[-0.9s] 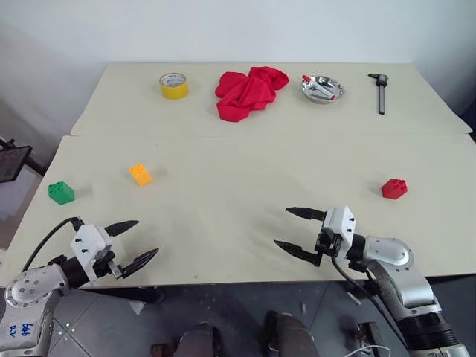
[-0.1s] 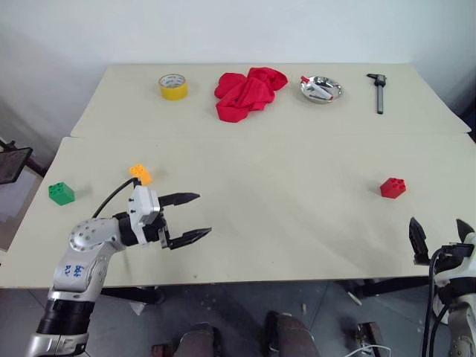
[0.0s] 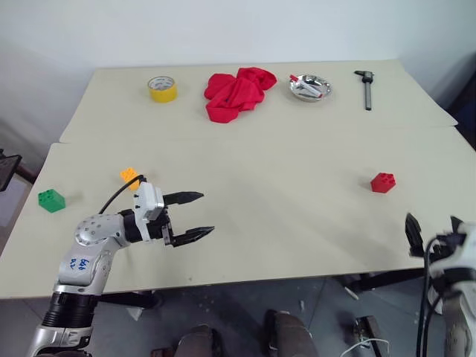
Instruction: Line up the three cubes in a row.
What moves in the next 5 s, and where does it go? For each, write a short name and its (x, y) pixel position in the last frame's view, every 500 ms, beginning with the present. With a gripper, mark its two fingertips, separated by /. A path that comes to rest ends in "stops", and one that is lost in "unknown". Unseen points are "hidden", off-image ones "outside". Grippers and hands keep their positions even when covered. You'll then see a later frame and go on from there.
red toy block: (383, 183) (377, 181) (370, 178) (291, 216) (282, 227) (286, 227) (282, 227) (282, 228) (282, 227) (283, 227) (278, 225)
green toy block: (51, 201) (57, 197) (62, 193) (59, 194) (60, 194) (71, 187) (62, 191) (64, 190) (125, 203) (186, 217) (230, 228)
orange toy block: (131, 178) (136, 177) (141, 175) (138, 175) (140, 174) (149, 171) (142, 173) (141, 174) (142, 174) (143, 173) hidden
left gripper: (204, 195)/(215, 228) (205, 199)/(216, 232) (205, 203)/(216, 236) (197, 212)/(208, 245) (136, 199)/(162, 220) (0, 251)/(43, 242) (36, 190)/(70, 187) (52, 187)/(73, 186) (117, 191)/(131, 203) (181, 196)/(189, 219) (184, 164)/(199, 193)
right gripper: (451, 216)/(408, 213) (416, 196)/(385, 197) (380, 177)/(362, 181) (293, 208)/(289, 224) (288, 191)/(286, 225) (286, 186)/(281, 225) (277, 188)/(271, 228) (278, 187)/(270, 225) (288, 191)/(279, 229) (298, 195)/(288, 232) (303, 190)/(290, 226)

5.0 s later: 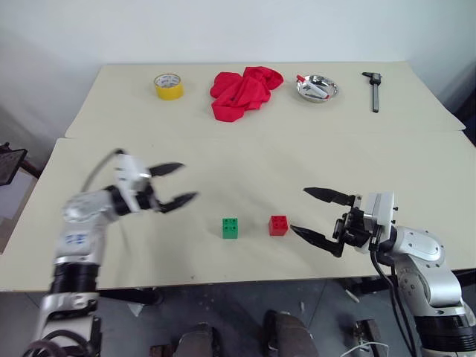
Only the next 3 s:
orange toy block: hidden hidden (142, 173) (141, 176) (159, 197) (177, 218) (187, 231)
left gripper: (184, 164)/(199, 193) (142, 161)/(165, 179) (120, 155)/(147, 167) (135, 168)/(157, 180) (156, 185)/(169, 205) (177, 202)/(181, 231) (170, 210)/(171, 243)
right gripper: (303, 190)/(290, 226) (294, 180)/(280, 217) (288, 173)/(272, 209) (291, 179)/(274, 215) (293, 187)/(279, 224) (295, 195)/(285, 233) (309, 203)/(303, 243)

